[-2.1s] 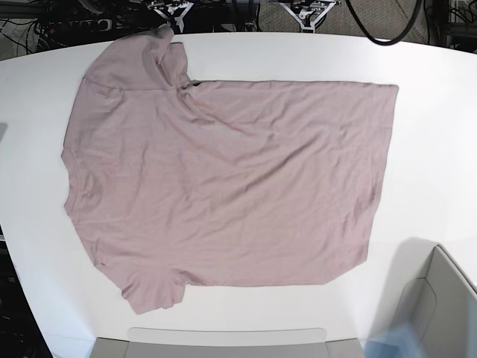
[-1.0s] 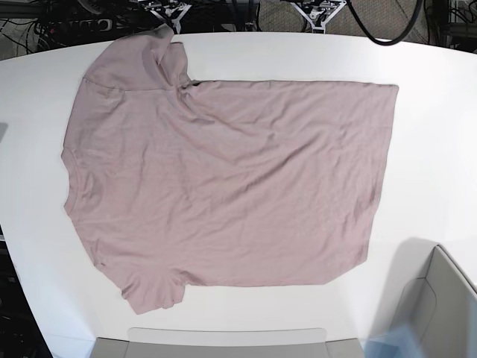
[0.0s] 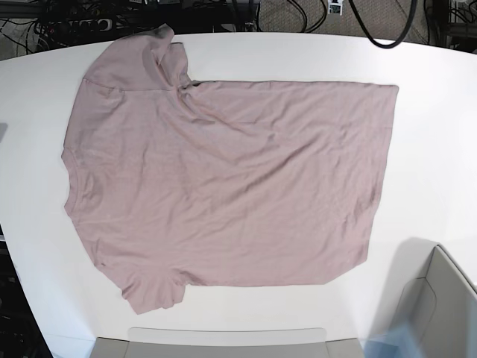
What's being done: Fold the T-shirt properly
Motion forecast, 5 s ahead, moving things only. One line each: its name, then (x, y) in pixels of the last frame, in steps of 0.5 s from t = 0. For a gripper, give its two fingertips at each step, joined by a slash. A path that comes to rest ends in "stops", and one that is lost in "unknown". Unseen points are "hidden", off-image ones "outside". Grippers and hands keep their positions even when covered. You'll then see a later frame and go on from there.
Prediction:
robot's left gripper: outside outside outside (398, 10)/(397, 10) (426, 71)/(425, 71) (431, 144)/(431, 144) (408, 209)/(407, 209) (316, 265)/(315, 265) (245, 319)/(244, 319) (266, 247)/(265, 246) (325, 163)/(324, 163)
robot's right gripper: outside outside outside (140, 15)/(140, 15) (142, 66)/(142, 66) (140, 96)/(140, 96) (141, 99)/(141, 99) (144, 102)/(144, 102) (146, 98)/(146, 98) (145, 99)/(144, 99) (152, 94)/(131, 99)

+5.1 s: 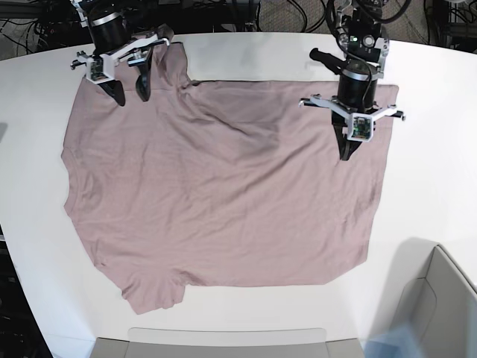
robot's left gripper: (337, 154)/(337, 154) (357, 143)/(356, 143) (356, 142)/(355, 142) (357, 141)/(356, 141) (356, 140)/(356, 140) (411, 126)/(407, 129) (405, 96)/(403, 100) (402, 87)/(400, 91) (393, 88)/(390, 92) (383, 98)/(381, 102) (364, 101)/(359, 105)
robot's right gripper: (140, 101)/(120, 104) (126, 67)/(110, 65) (90, 62)/(78, 56) (96, 69)/(85, 62) (153, 65)/(142, 60) (145, 68)/(134, 63) (140, 71)/(128, 66) stops

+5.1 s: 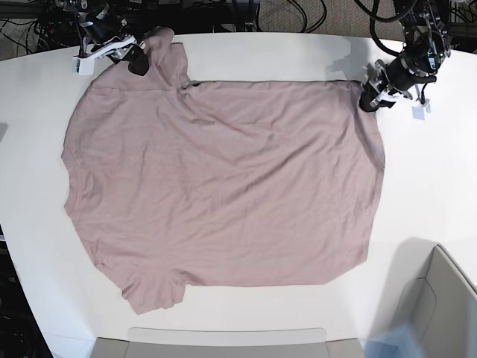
pink T-shirt: (214, 181) (215, 180) (217, 169) (214, 168) (209, 178) (209, 188) (210, 191) (211, 194) stops
robot's left gripper: (365, 100)/(360, 104) (368, 106)/(367, 107) (388, 95)/(387, 96) (389, 89)/(388, 90) (387, 121)/(386, 122) (392, 141)/(391, 142) (384, 159)/(383, 160) (381, 167)/(380, 168) (377, 175)/(377, 177) (377, 179)/(375, 183) (393, 183)/(390, 188)
robot's right gripper: (139, 72)/(127, 67) (132, 72)/(131, 71) (115, 75)/(114, 75) (92, 76)/(91, 76) (90, 119)/(89, 119) (99, 134)/(98, 134) (107, 156)/(106, 156) (101, 176)/(100, 175) (106, 182)/(105, 182) (109, 186)/(95, 183) (106, 208)/(89, 206)

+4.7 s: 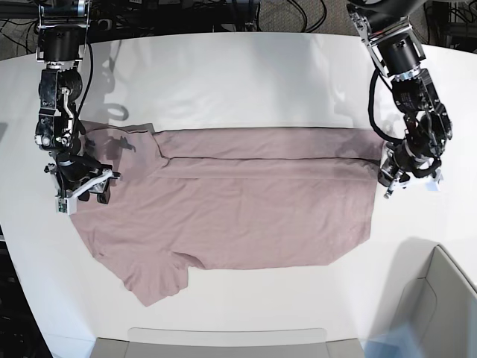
pink T-shirt: (211, 198) (210, 197) (209, 195) (209, 185) (209, 174) (208, 164) (207, 154) (211, 149) (216, 144) (224, 134) (225, 132)
robot's left gripper: (382, 180)/(379, 184) (380, 180)/(379, 181) (338, 151)/(338, 151) (352, 122)/(351, 122) (358, 83)/(357, 83) (383, 56)/(383, 56) (342, 130)/(342, 130) (347, 95)/(347, 95) (349, 73)/(349, 73) (362, 62)/(361, 62) (363, 102)/(363, 102)
robot's right gripper: (104, 202)/(88, 199) (99, 184)/(83, 181) (83, 157)/(82, 157) (87, 136)/(85, 136) (88, 99)/(86, 99) (76, 93)/(75, 93) (86, 102)/(84, 102) (85, 105)/(84, 105) (86, 99)/(84, 100) (89, 95)/(87, 95) (62, 149)/(60, 149)

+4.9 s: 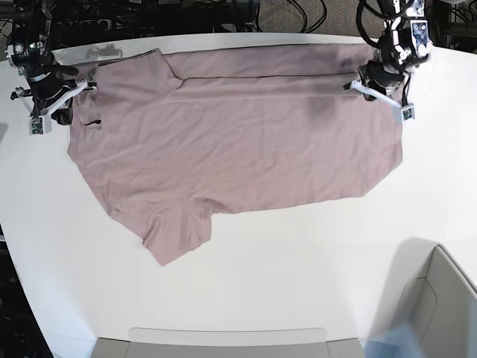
pink T-shirt: (224, 132) (229, 130) stops
robot's left gripper: (362, 90)/(362, 90) (366, 137)/(366, 137) (366, 136)/(366, 136) (368, 136)/(368, 137) (355, 140)/(355, 140) (356, 144)/(356, 144) (404, 189)/(394, 192) (397, 174)/(389, 178) (393, 166)/(385, 170) (376, 171)/(367, 174) (377, 174)/(377, 174)
robot's right gripper: (68, 123)/(66, 123) (115, 188)/(114, 188) (130, 152)/(129, 152) (112, 175)/(107, 175) (121, 220)/(100, 220) (141, 211)/(120, 212) (144, 210)/(123, 212) (137, 207)/(116, 208) (135, 205)/(114, 206) (135, 204)/(114, 206) (129, 208)/(128, 208)

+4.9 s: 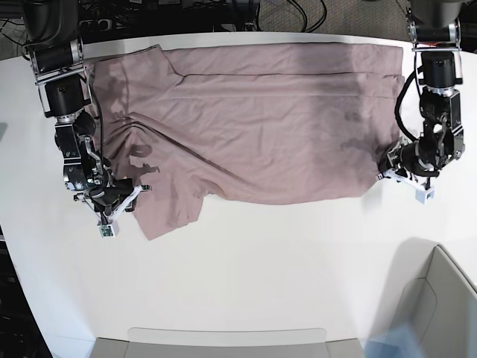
pink T-shirt: (233, 126) (229, 138) (231, 137) (233, 136) (234, 125) (234, 116) (231, 109) (228, 105) (227, 100) stops
robot's left gripper: (377, 172)/(376, 172) (389, 185)/(388, 186) (388, 192)/(388, 192) (394, 179)/(393, 179) (390, 174)/(389, 174) (398, 152)/(397, 152) (395, 131)/(394, 131) (390, 121)/(389, 121) (396, 119)/(395, 119) (400, 98)/(399, 98) (409, 109)/(397, 107)
robot's right gripper: (130, 206)/(123, 207) (124, 236)/(123, 236) (130, 243)/(129, 243) (127, 218)/(127, 218) (113, 211)/(112, 211) (102, 184)/(102, 184) (102, 158)/(101, 158) (101, 125)/(100, 125) (88, 114)/(88, 114) (96, 98)/(91, 98) (108, 104)/(90, 105)

